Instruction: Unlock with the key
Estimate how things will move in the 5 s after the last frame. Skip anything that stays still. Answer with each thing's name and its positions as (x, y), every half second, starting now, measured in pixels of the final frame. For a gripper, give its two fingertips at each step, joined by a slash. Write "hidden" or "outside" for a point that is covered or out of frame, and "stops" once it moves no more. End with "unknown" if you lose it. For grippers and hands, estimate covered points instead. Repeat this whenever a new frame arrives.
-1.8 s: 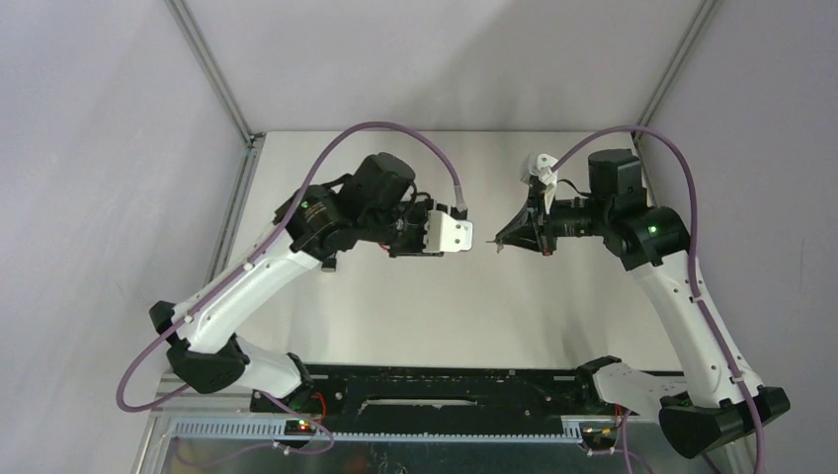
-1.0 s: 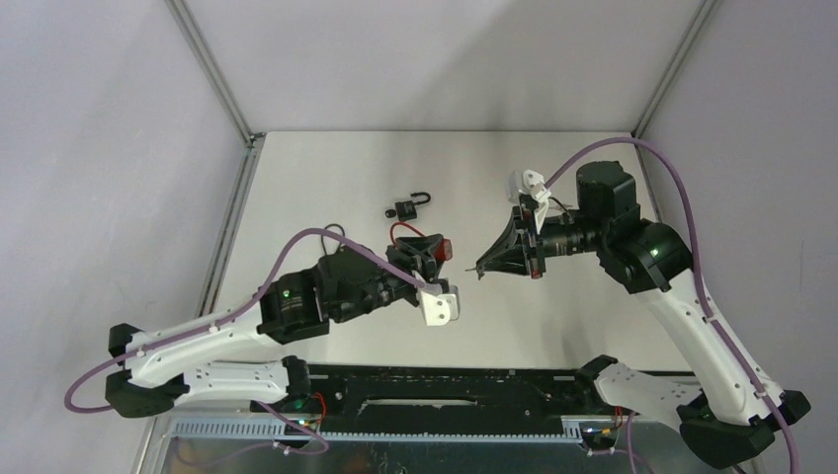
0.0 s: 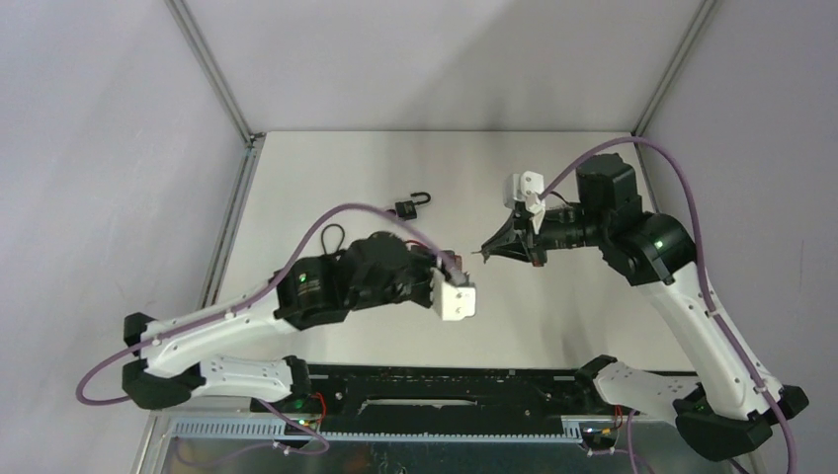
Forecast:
red cable padlock: (432, 257) (435, 291) (440, 315) (446, 321) stops
small silver keys: (483, 254) (493, 271) (493, 293) (493, 312) stops
robot's left gripper: (452, 256)/(453, 272) (445, 280)/(445, 293) (467, 313)/(461, 323) (470, 321)/(464, 330) (473, 317)/(466, 326) stops
robot's right gripper: (482, 248)/(482, 248) (500, 263)/(500, 263) (488, 290)/(488, 290) (497, 312)/(497, 312) (490, 315)/(490, 315) stops

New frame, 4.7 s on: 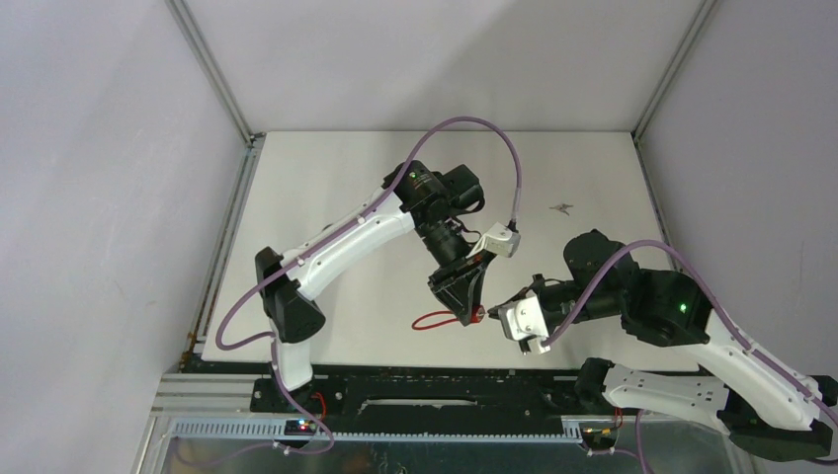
red cable padlock: (450, 318) (450, 319) (450, 318) (450, 318) (449, 315) (446, 312) (444, 310) (441, 306) stops
small silver keys: (491, 313) (490, 314) (490, 312) (491, 311) (489, 309) (485, 308) (481, 307) stops
robot's left gripper: (476, 315)/(470, 323) (476, 317)/(470, 326) (475, 317)/(469, 325) (476, 316)/(470, 325) (473, 313)/(468, 321) (472, 310)/(467, 318) (471, 309)/(466, 317) (468, 305)/(464, 313) stops
robot's right gripper: (486, 313)/(486, 313) (486, 312)/(486, 312) (486, 311)/(486, 311) (487, 310)/(487, 310) (483, 308)/(483, 308) (481, 305)/(481, 305) (477, 305)/(477, 305) (476, 301)/(476, 301) stops

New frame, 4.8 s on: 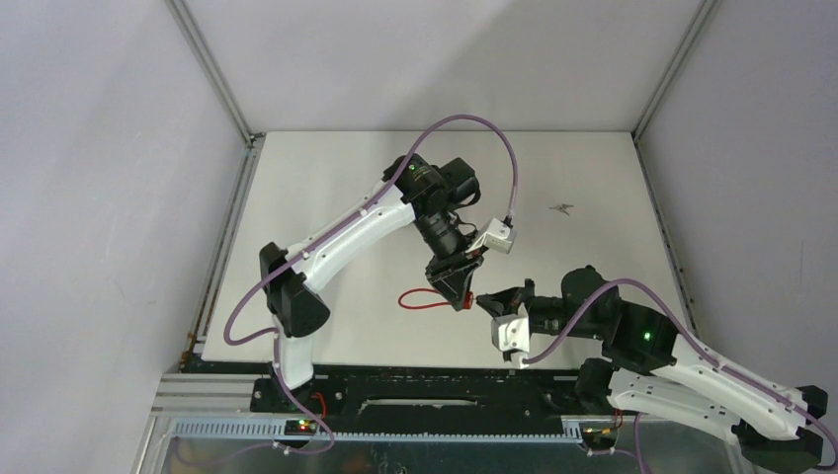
red cable padlock: (439, 300) (443, 300) (445, 299) (449, 299) (449, 297) (447, 295) (451, 292) (462, 292) stops
small silver keys: (479, 301) (481, 304) (482, 304) (484, 303) (483, 302) (481, 301) (485, 297) (495, 297) (501, 289) (506, 285) (509, 287)
robot's left gripper: (466, 301)/(462, 310) (469, 302)/(464, 311) (470, 302)/(464, 311) (472, 303)/(465, 312) (476, 300)/(470, 309) (471, 298)/(465, 307) (475, 295)/(469, 304) (485, 295)/(479, 305) (493, 283)/(489, 294) (493, 286)/(488, 296) (480, 285)/(475, 294)
robot's right gripper: (475, 298)/(475, 298) (477, 302)/(477, 302) (477, 304)/(477, 304) (478, 301)/(478, 301) (482, 299)/(482, 299) (476, 298)/(476, 298) (482, 293)/(482, 293) (493, 296)/(493, 296) (501, 287)/(501, 287) (503, 287)/(503, 287) (514, 281)/(514, 281)

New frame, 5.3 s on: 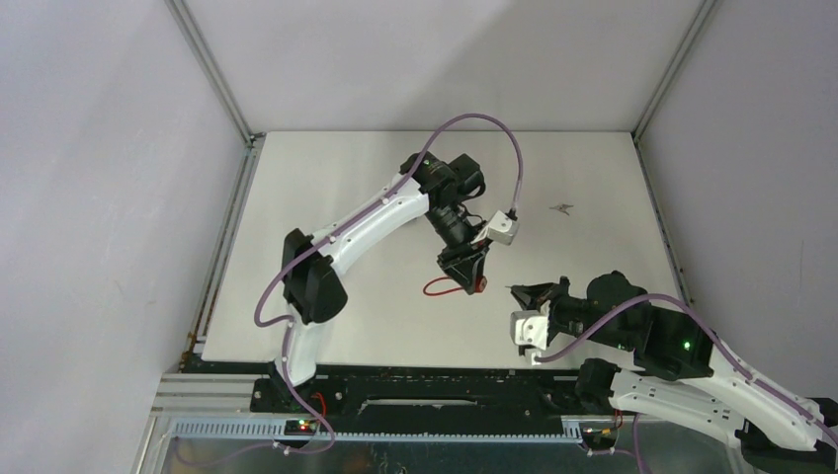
red cable padlock: (458, 285) (464, 298) (469, 301) (471, 299) (471, 299) (471, 298) (468, 297) (464, 294) (458, 290) (452, 286) (446, 281)
small silver keys: (512, 288) (505, 302) (503, 308) (503, 306) (504, 304) (503, 303) (501, 302) (496, 299) (490, 296) (486, 294) (482, 292)
robot's left gripper: (479, 284)/(474, 293) (486, 305)/(479, 313) (490, 302)/(482, 311) (491, 301)/(484, 310) (491, 300)/(484, 310) (492, 300)/(484, 309) (490, 299)/(483, 309) (487, 296)/(481, 305) (481, 293)/(475, 303) (476, 292)/(471, 301) (474, 290)/(468, 300)
robot's right gripper: (510, 288)/(510, 288) (500, 302)/(500, 302) (498, 310)/(498, 310) (499, 306)/(499, 306) (499, 303)/(499, 303) (498, 302)/(498, 302) (495, 302)/(495, 302) (491, 299)/(491, 299) (485, 295)/(485, 295) (480, 293)/(480, 293) (477, 290)/(477, 290)

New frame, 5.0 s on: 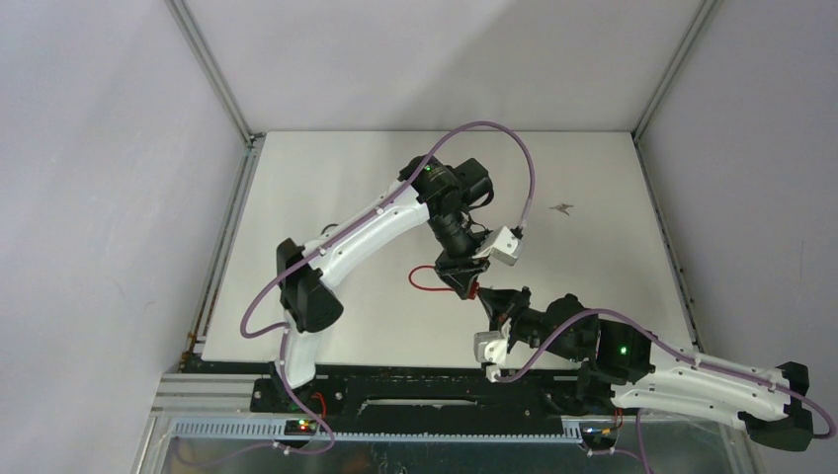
red cable padlock: (446, 282) (446, 281) (449, 280) (457, 280) (464, 279) (466, 280) (466, 281) (466, 282) (466, 282) (463, 284) (456, 286)
small silver keys: (482, 292) (482, 291) (484, 289) (493, 285) (501, 281) (504, 284) (503, 283) (503, 283) (502, 283) (499, 283) (492, 284)
robot's left gripper: (474, 290)/(468, 300) (475, 291)/(469, 301) (476, 288)/(471, 298) (497, 300)/(490, 309) (492, 283)/(486, 291) (490, 281)/(485, 289) (491, 281)/(486, 290) (491, 282)/(486, 290) (491, 281)/(487, 290) (490, 283)/(486, 291) (484, 285)/(481, 293)
robot's right gripper: (477, 290)/(477, 290) (476, 290)/(476, 290) (479, 289)/(479, 285) (487, 292)/(490, 271) (497, 289)/(503, 262) (497, 290)/(499, 275) (496, 285)/(497, 277) (498, 283)/(499, 277) (498, 279)/(498, 279) (495, 281)/(495, 281) (488, 282)/(488, 282)

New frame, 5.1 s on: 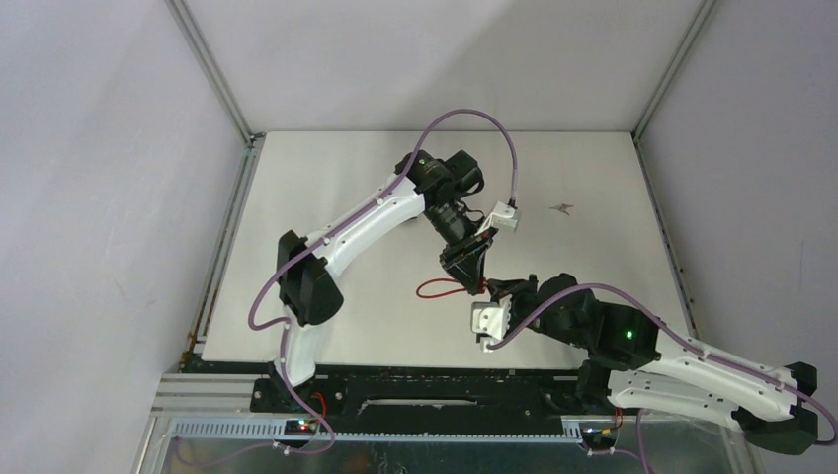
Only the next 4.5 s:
red cable padlock: (454, 287) (452, 283) (457, 276) (456, 269) (424, 268) (408, 269) (403, 272) (396, 268) stops
small silver keys: (491, 284) (489, 284) (497, 302) (505, 323) (505, 323) (505, 323) (505, 323) (505, 323) (498, 311) (489, 274)
robot's left gripper: (482, 287)/(479, 294) (477, 285)/(474, 293) (489, 275)/(485, 283) (482, 263)/(479, 271) (440, 267)/(441, 276) (433, 267)/(437, 276) (423, 266)/(428, 275) (401, 247)/(414, 264) (403, 222)/(417, 241) (444, 231)/(448, 250)
robot's right gripper: (485, 283)/(485, 283) (479, 283)/(479, 281) (493, 277)/(498, 258) (507, 279)/(515, 255) (521, 273)/(531, 251) (528, 277)/(539, 261) (508, 318)/(513, 300) (507, 333)/(509, 318) (506, 321)/(506, 321) (488, 257)/(488, 257)

